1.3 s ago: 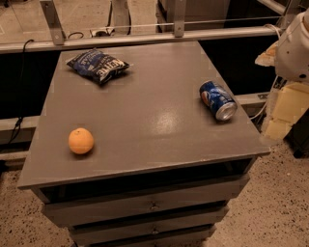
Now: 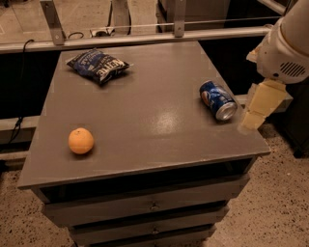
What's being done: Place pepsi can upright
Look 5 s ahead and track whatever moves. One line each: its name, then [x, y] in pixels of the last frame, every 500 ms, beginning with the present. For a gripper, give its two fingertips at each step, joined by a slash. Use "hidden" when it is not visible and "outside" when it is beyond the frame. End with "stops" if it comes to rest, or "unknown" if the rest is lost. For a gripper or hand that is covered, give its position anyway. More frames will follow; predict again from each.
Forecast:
blue pepsi can: [218, 100] [218, 100] [218, 100] [218, 100] [218, 100] [218, 100] [218, 100] [218, 100] [221, 100] [224, 99] [225, 93]
robot gripper: [243, 131]/[248, 57] [226, 123]/[242, 59] [220, 119]/[240, 60] [217, 113]/[241, 60] [206, 96]/[243, 61] [198, 91]/[241, 68] [191, 91]/[240, 74] [188, 94]/[240, 80] [194, 96]/[238, 84] [202, 97]/[232, 87] [205, 91]/[227, 82]

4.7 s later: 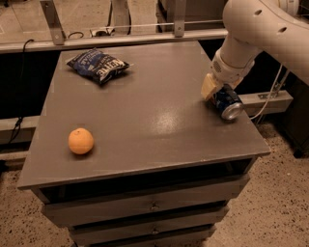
blue pepsi can: [225, 99] [223, 89] [217, 75] [205, 66] [198, 64] [194, 65] [192, 70] [192, 75] [195, 80] [194, 82] [193, 82]
robot gripper: [205, 97]/[231, 89] [203, 86]/[224, 77] [196, 71]/[216, 62] [187, 62]/[203, 50] [182, 58]/[196, 46] [180, 59]/[192, 47] [181, 64]/[193, 51] [182, 70]/[195, 56] [185, 75]/[199, 61] [187, 86]/[200, 61] [203, 91]/[214, 51]

